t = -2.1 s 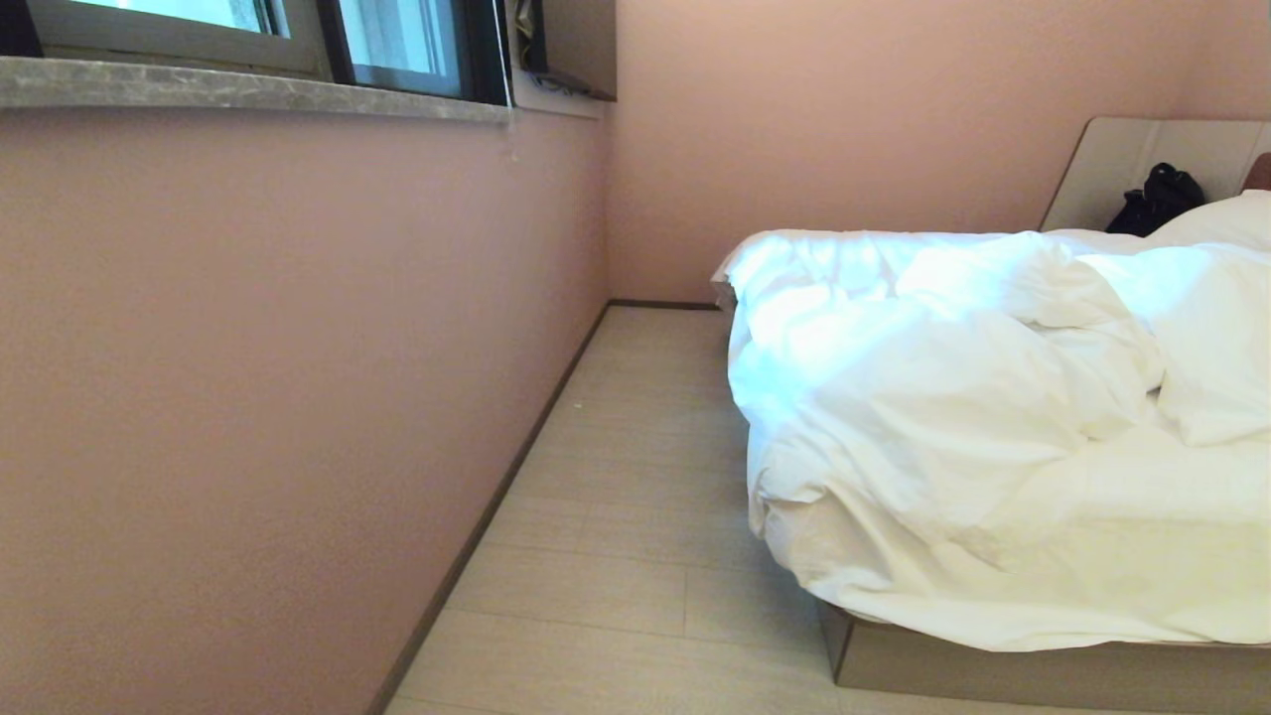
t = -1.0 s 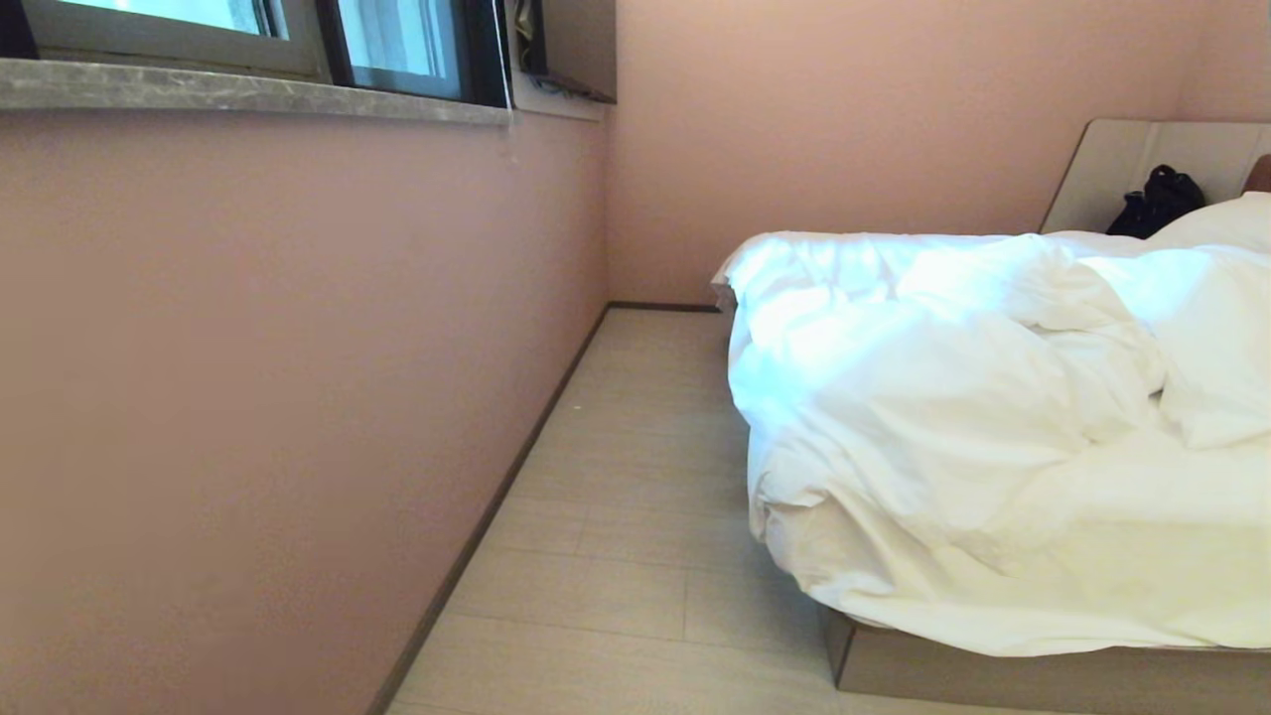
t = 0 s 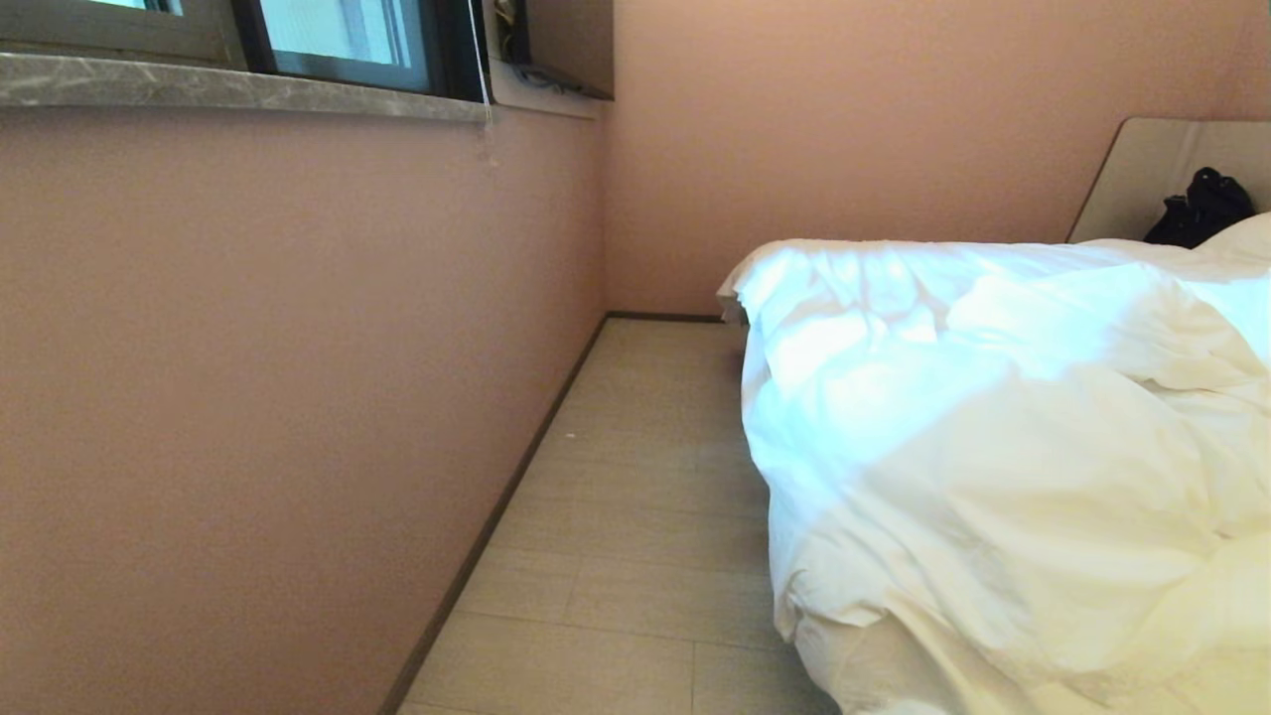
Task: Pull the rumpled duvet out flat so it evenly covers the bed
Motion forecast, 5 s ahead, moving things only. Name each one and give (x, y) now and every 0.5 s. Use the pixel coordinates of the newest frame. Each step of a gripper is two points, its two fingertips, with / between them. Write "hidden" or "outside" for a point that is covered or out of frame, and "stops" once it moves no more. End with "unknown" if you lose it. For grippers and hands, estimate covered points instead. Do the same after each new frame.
white duvet: (999, 429) (1000, 435) (991, 437) (961, 436) (927, 436) (892, 438) (879, 437) (878, 434) (861, 429) (841, 425) (799, 421)

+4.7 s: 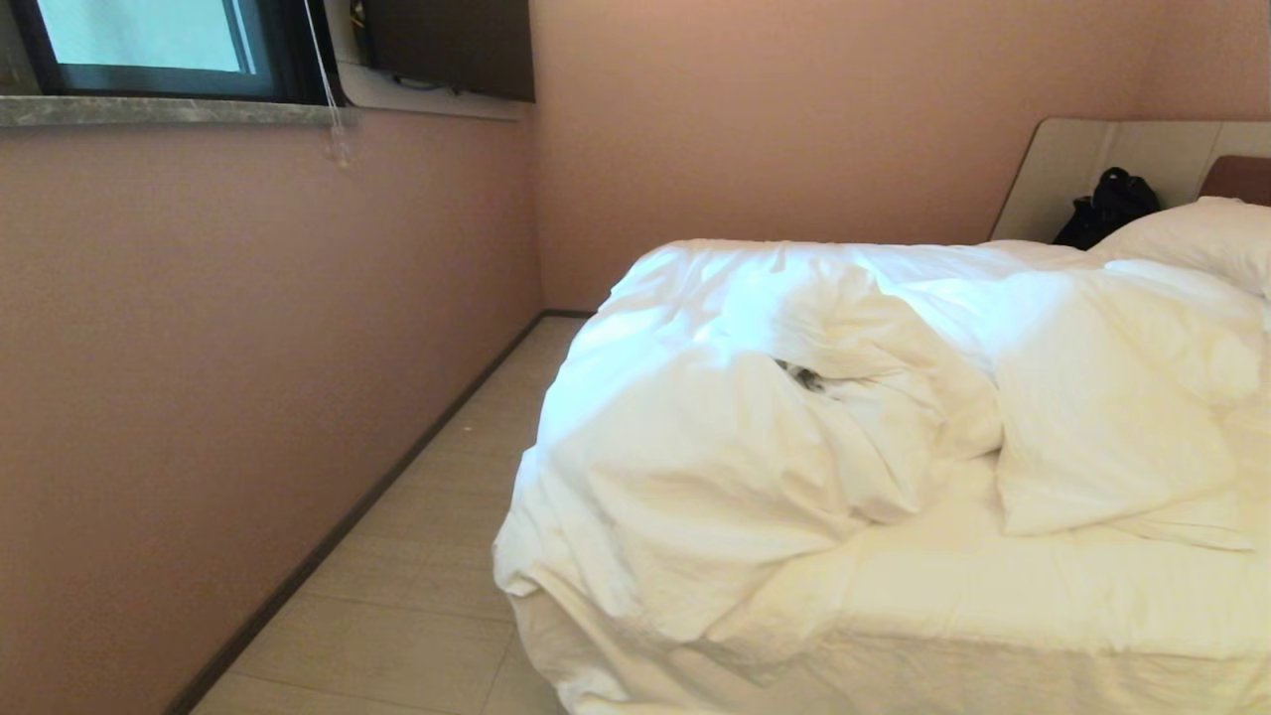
white duvet: (834, 423) (782, 420) (730, 416) (674, 413) (626, 411) (587, 411) stops
robot's right gripper: outside outside outside outside outside outside outside outside outside outside (1099, 554)/(1099, 554)

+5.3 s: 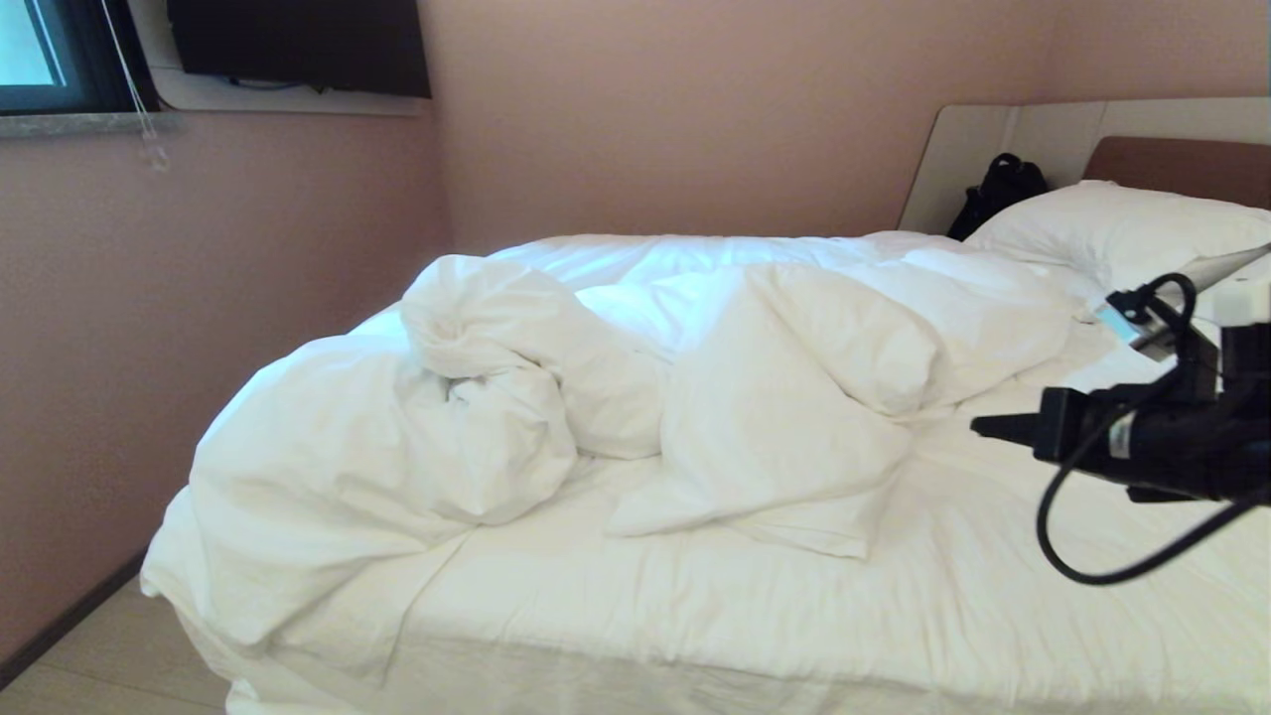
robot's right gripper: (961, 423)/(961, 423) (890, 401)/(891, 401) (855, 421)/(886, 436) (829, 455)/(881, 474) (795, 447)/(853, 464) (778, 479)/(843, 490) (799, 488)/(824, 492) (812, 473)/(812, 473) (852, 402)/(852, 402) (900, 429)/(900, 429) (862, 485)/(899, 500)

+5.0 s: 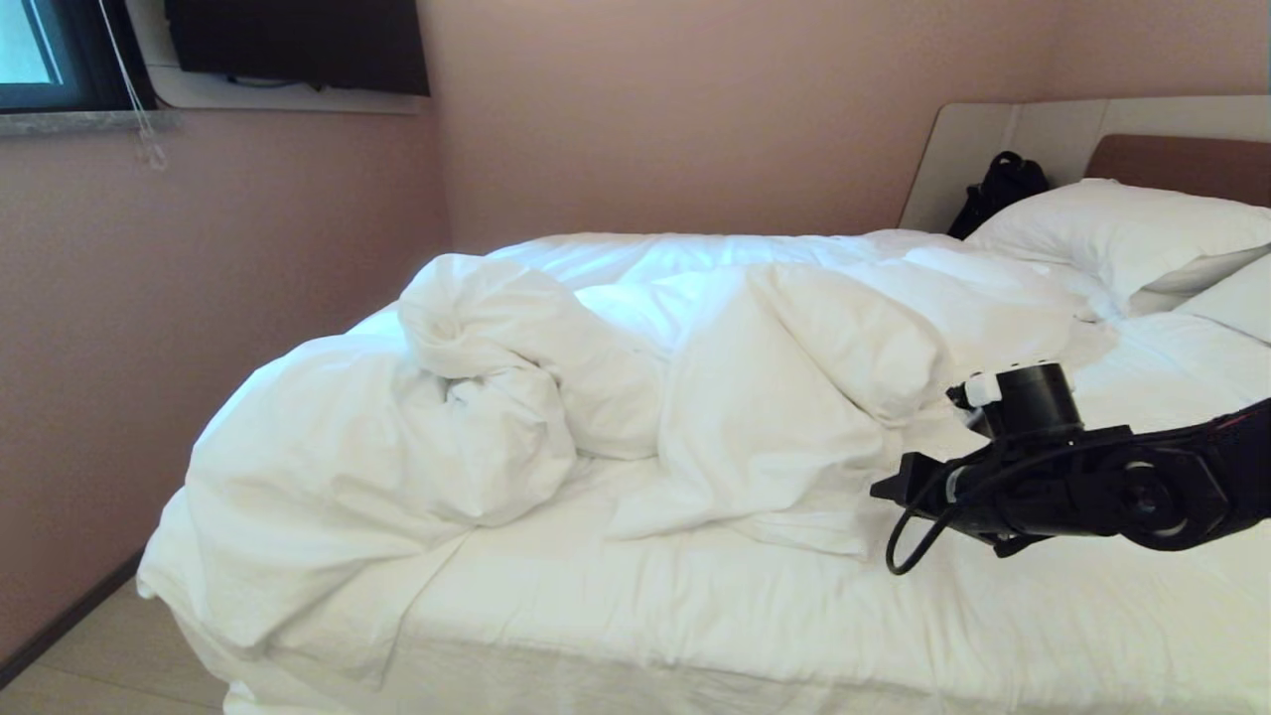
white duvet: (580, 411) (580, 411) (580, 411) (580, 411) (583, 409) (596, 403) (609, 397) (627, 390) (652, 382) (659, 380) (676, 395)
robot's right gripper: (862, 485)/(899, 500) (830, 501)/(891, 531) (806, 505)/(872, 543) (775, 492)/(838, 525) (775, 486)/(823, 508) (810, 486)/(810, 487) (884, 422)/(884, 422) (1125, 320)/(1126, 320) outside outside outside

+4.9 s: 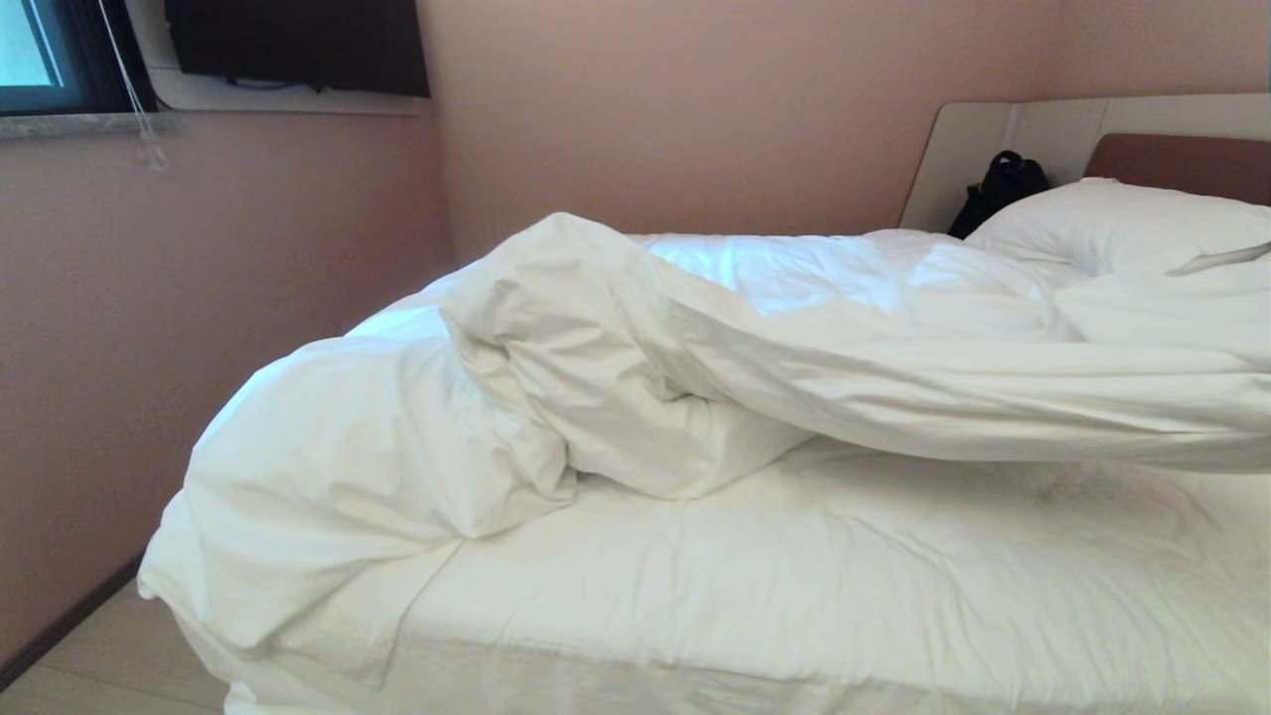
white duvet: (667, 389) (701, 412) (727, 435) (753, 458) (760, 466) stops
robot's right gripper: outside outside outside outside outside outside outside outside outside outside (1152, 349)/(1153, 349)

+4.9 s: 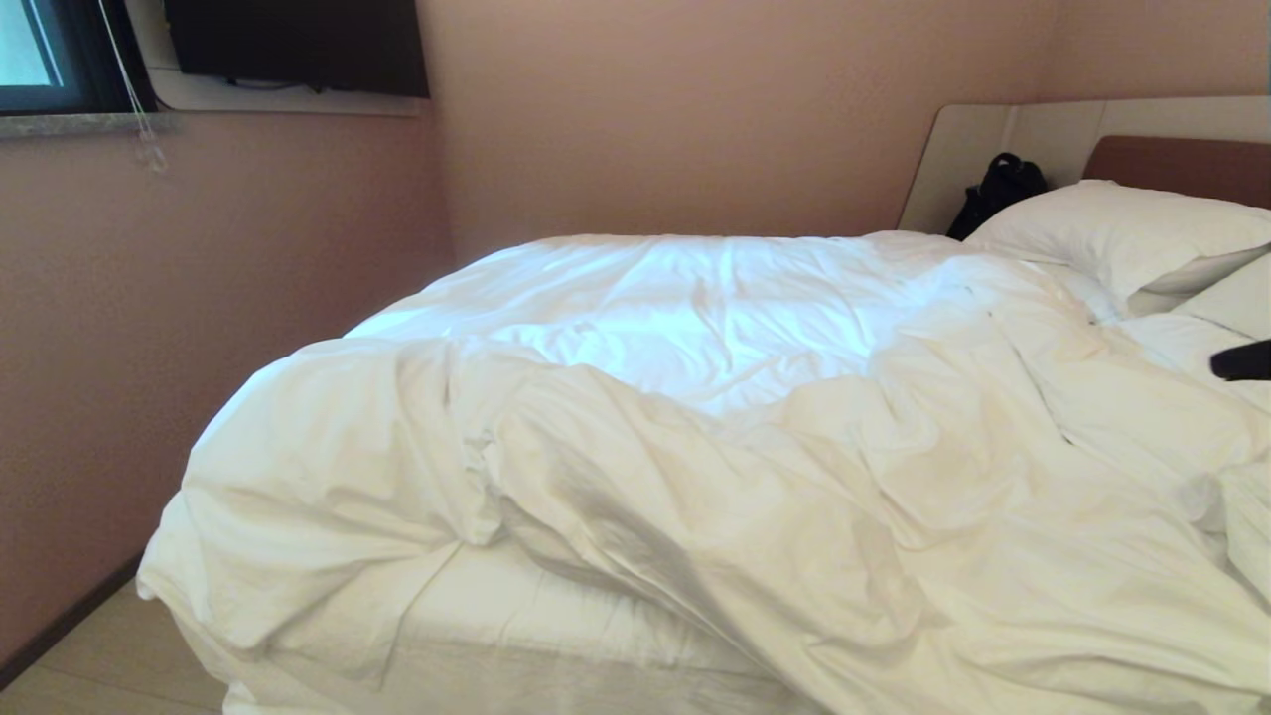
robot's right gripper: (1194, 353)/(1194, 353) (939, 360)/(939, 360) (817, 355)/(817, 355) (702, 376)/(703, 376) (612, 417)/(613, 417) (567, 472)/(567, 472) (548, 486)/(594, 458) (544, 502)/(627, 441) (586, 492)/(667, 437) (613, 496)/(689, 451) (634, 486)/(674, 463)

